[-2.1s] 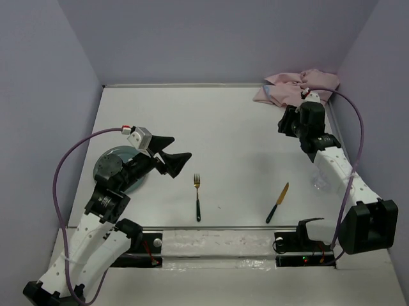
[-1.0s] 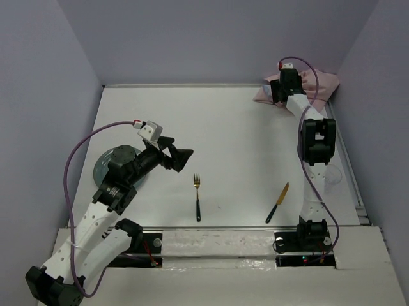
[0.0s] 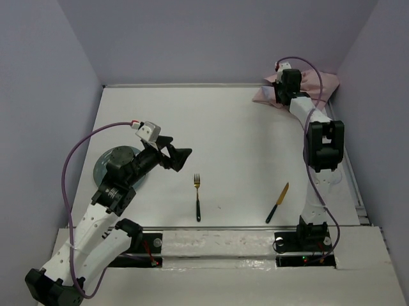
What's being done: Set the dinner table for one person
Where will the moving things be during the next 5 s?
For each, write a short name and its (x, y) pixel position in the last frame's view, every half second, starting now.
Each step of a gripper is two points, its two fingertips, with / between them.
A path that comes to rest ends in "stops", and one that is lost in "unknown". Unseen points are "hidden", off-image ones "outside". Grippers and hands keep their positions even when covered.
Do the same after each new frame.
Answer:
pink cloth placemat: (297, 90) (279, 106) (259, 122) (239, 137) (239, 137) (237, 136) (233, 131) (229, 114) (224, 140) (220, 142) (220, 142)
robot's left gripper: (173, 138)/(191, 149) (168, 137)/(187, 145) (172, 137)/(191, 137) (178, 145)/(189, 141) (181, 141)/(184, 139) (180, 125)/(180, 125) (179, 122)/(179, 122) (161, 97)/(161, 97) (161, 130)/(161, 130) stops
robot's right gripper: (279, 96)/(279, 96) (229, 142)/(229, 142) (246, 141)/(248, 141) (246, 151)/(254, 150) (246, 161)/(256, 160) (255, 160)/(267, 163) (259, 150)/(259, 150) (273, 101)/(273, 101) (261, 142)/(274, 144) (269, 167)/(275, 170) (268, 166)/(274, 170)

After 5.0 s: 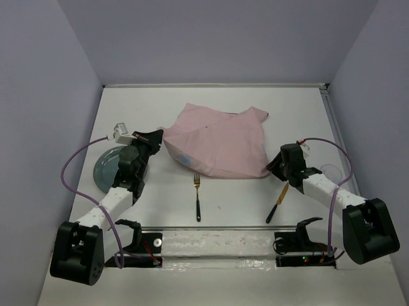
pink cloth placemat: (220, 142) (220, 141) (219, 139) (227, 127) (224, 116) (220, 82) (219, 103) (217, 126) (218, 131) (218, 135) (218, 136)
robot's left gripper: (160, 129)/(160, 129) (161, 130)/(161, 130) (160, 125)/(160, 125) (130, 81)/(130, 81) (142, 75)/(142, 75) (137, 40)/(137, 40) (157, 136)/(157, 136) (157, 144)/(157, 144) (154, 155)/(154, 155) (153, 159)/(153, 158) (148, 153)/(154, 148)
robot's right gripper: (268, 166)/(274, 170) (268, 165)/(273, 170) (277, 151)/(277, 151) (328, 81)/(328, 81) (306, 80)/(306, 80) (310, 44)/(310, 44) (275, 144)/(275, 144) (276, 155)/(276, 155) (281, 163)/(281, 163) (281, 163)/(283, 164) (278, 157)/(283, 160)

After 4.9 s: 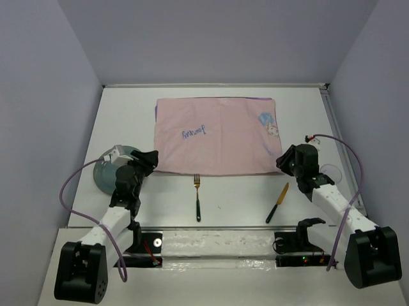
robot's left gripper: (149, 155)/(156, 150) (143, 138)/(150, 133) (151, 128)/(158, 124) (172, 156)/(177, 152) (167, 164)/(172, 161) (164, 154)/(170, 150) (133, 125)/(148, 123) (133, 131)/(154, 133) (137, 135)/(157, 138) (136, 136)/(157, 139) (127, 137)/(150, 140)
robot's right gripper: (278, 159)/(282, 162) (268, 157)/(268, 157) (225, 153)/(225, 153) (260, 153)/(260, 153) (269, 168)/(269, 168) (265, 152)/(267, 153) (190, 151)/(192, 151) (144, 156)/(148, 156) (141, 161)/(145, 162) (136, 164)/(136, 164) (137, 157)/(137, 157)

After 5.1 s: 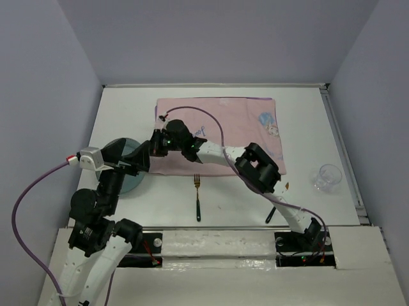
teal plate: (121, 165) (175, 130) (208, 125) (212, 130) (214, 132) (216, 135) stops
clear drinking glass: (327, 178) (327, 178) hidden hidden hidden (327, 178) (327, 178) (327, 178) (321, 167) (298, 126) (269, 110)
robot's left gripper: (125, 137)/(148, 140) (126, 138)/(149, 140) (130, 137)/(153, 140) (132, 137)/(155, 140) (132, 137)/(155, 140) (133, 137)/(156, 141) (141, 142)/(162, 151) (140, 147)/(160, 158) (140, 148)/(160, 159) (142, 147)/(162, 158) (142, 145)/(163, 153)
robot's right gripper: (140, 153)/(140, 153) (201, 118)/(201, 118) (230, 123)/(230, 123) (232, 129)/(232, 129) (233, 133)/(236, 136) (242, 132)/(252, 138) (309, 133)/(319, 140) (319, 161)/(326, 168) (322, 167)/(322, 167) (287, 110)/(287, 110) (262, 100)/(262, 100)

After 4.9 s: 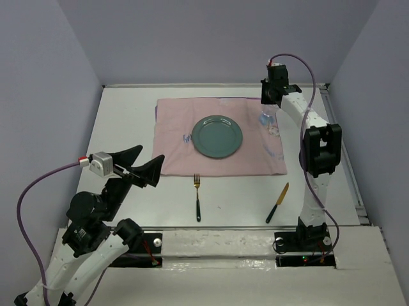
gold fork with dark handle: (197, 198) (197, 198) (197, 198) (197, 198) (197, 198) (196, 198) (186, 162) (179, 136) (178, 134) (179, 137) (180, 138)
robot's left gripper: (142, 145)/(163, 154) (141, 144)/(163, 152) (140, 143)/(162, 151) (140, 143)/(162, 150) stops
robot's right gripper: (265, 100)/(265, 100) (258, 104)/(258, 104) (252, 106)/(266, 104) (201, 167)/(212, 162) (193, 199)/(201, 196) (199, 204)/(199, 204) (188, 169)/(188, 169) (181, 136)/(181, 136) (180, 141)/(180, 141) (179, 143)/(182, 143) (181, 139)/(187, 139)

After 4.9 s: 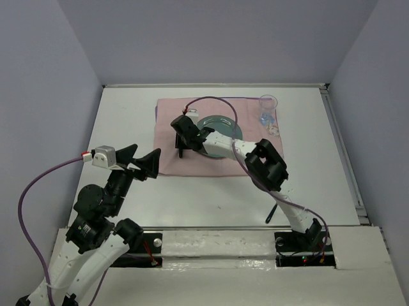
gold knife with dark handle: (278, 203) (278, 203) (278, 203) (278, 203) (277, 202) (274, 192) hidden (250, 129) (245, 134) (250, 132) (253, 132)
robot's left gripper: (137, 144)/(159, 148) (139, 145)/(161, 151) (140, 146)/(161, 153) (138, 147)/(159, 155) (140, 148)/(160, 158) (140, 148)/(160, 157) (142, 147)/(162, 156) (145, 146)/(166, 153) (145, 144)/(166, 151) stops
robot's right gripper: (179, 143)/(185, 143) (228, 164)/(235, 165) (264, 207)/(272, 211) (265, 210)/(277, 217) (268, 216)/(273, 220) (269, 215)/(270, 216) (257, 175)/(259, 176) (250, 147)/(252, 147) (247, 149)/(249, 149) (252, 144)/(254, 144) (252, 147)/(254, 147)

